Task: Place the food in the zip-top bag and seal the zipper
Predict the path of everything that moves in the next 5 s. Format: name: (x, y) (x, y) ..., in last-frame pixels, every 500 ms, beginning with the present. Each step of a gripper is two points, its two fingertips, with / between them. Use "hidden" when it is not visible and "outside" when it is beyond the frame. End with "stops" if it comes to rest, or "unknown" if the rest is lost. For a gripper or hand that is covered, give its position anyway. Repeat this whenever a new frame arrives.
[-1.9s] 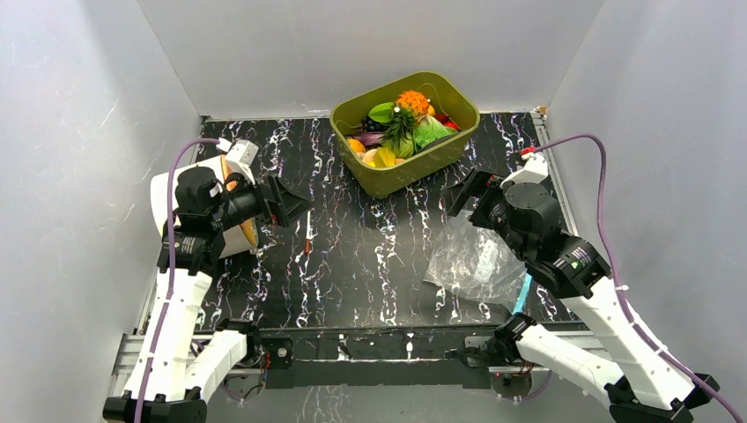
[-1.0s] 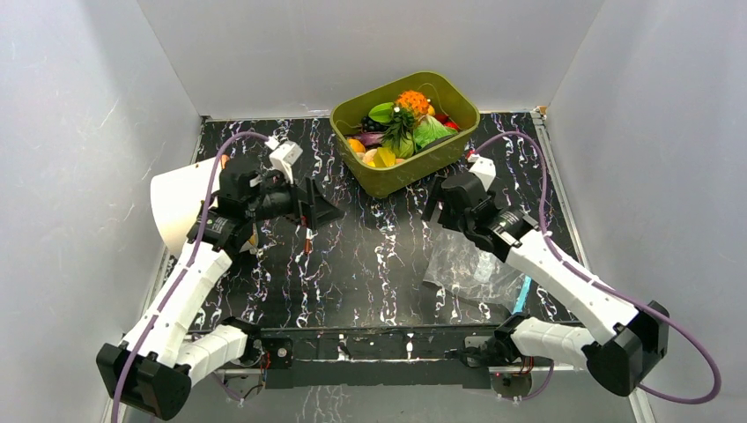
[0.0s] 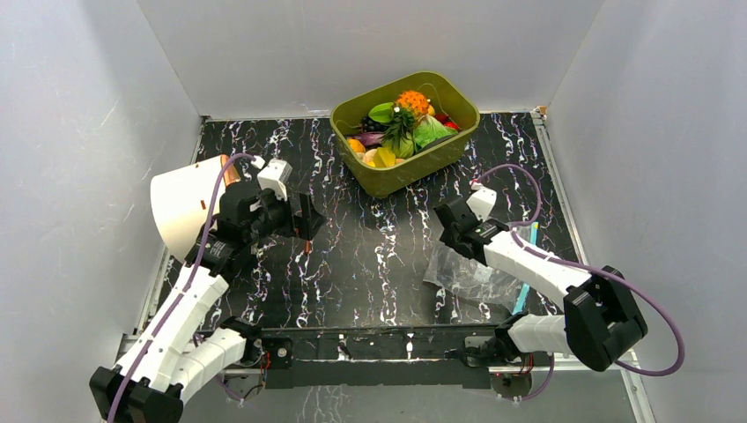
clear zip-top bag with blue zipper: (482, 259) (479, 259) (443, 240) (410, 231) (403, 207) (392, 203) (381, 203) (370, 199) (368, 201) (367, 204) (368, 210)
robot's left gripper: (296, 210)/(325, 218) (297, 212)/(325, 216) (320, 216)/(340, 219) (342, 219)/(361, 224) (361, 228)/(377, 235) (377, 232)/(390, 238) (382, 229)/(382, 229) (376, 208)/(376, 208) (367, 195)/(367, 195) stops
robot's right gripper: (452, 235)/(458, 238) (452, 233)/(452, 233) (434, 213)/(434, 213) (413, 202)/(413, 202) (413, 183)/(413, 183) (412, 172)/(412, 172) (414, 184)/(423, 192) (432, 212)/(437, 220) (421, 223)/(432, 218) (414, 235)/(423, 221) (409, 229)/(412, 223)

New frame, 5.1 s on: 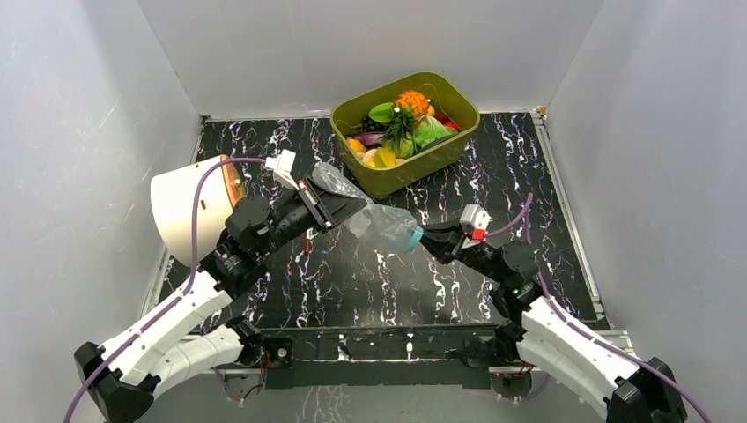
clear zip-top bag with blue zipper: (369, 211) (373, 216) (380, 221) (391, 225) (394, 230) (385, 234) (381, 235) (376, 239) (375, 246) (372, 242) (372, 236)
robot's left gripper: (365, 201)/(365, 200) (336, 202)/(357, 203) (341, 214)/(362, 224) (357, 227)/(377, 236) (368, 223)/(387, 231) (370, 217)/(389, 226) (375, 223)/(375, 223) (354, 213)/(354, 213) (363, 221)/(381, 232) (369, 231)/(389, 244) (358, 227)/(358, 227)
robot's right gripper: (409, 228)/(409, 228) (409, 229)/(409, 229) (417, 235)/(417, 235) (409, 224)/(409, 224) (400, 226)/(400, 226) (396, 228)/(396, 228) (397, 231)/(397, 231) (406, 246)/(406, 246) (402, 247)/(402, 247) (395, 237)/(395, 237) (398, 237)/(398, 237)

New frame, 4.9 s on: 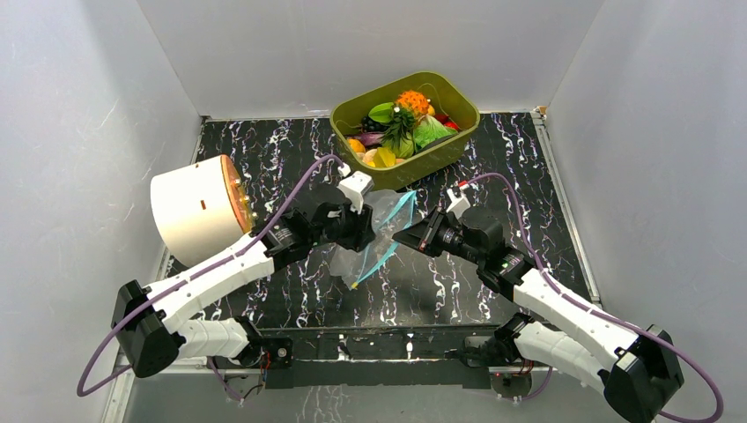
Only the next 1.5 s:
robot's left gripper: (365, 230)/(373, 235) (347, 217)/(347, 217) (354, 227)/(354, 227) (356, 232)/(356, 232)
robot's right gripper: (394, 236)/(394, 236) (410, 249)/(410, 249) (402, 235)/(409, 238) (396, 171)/(415, 180)

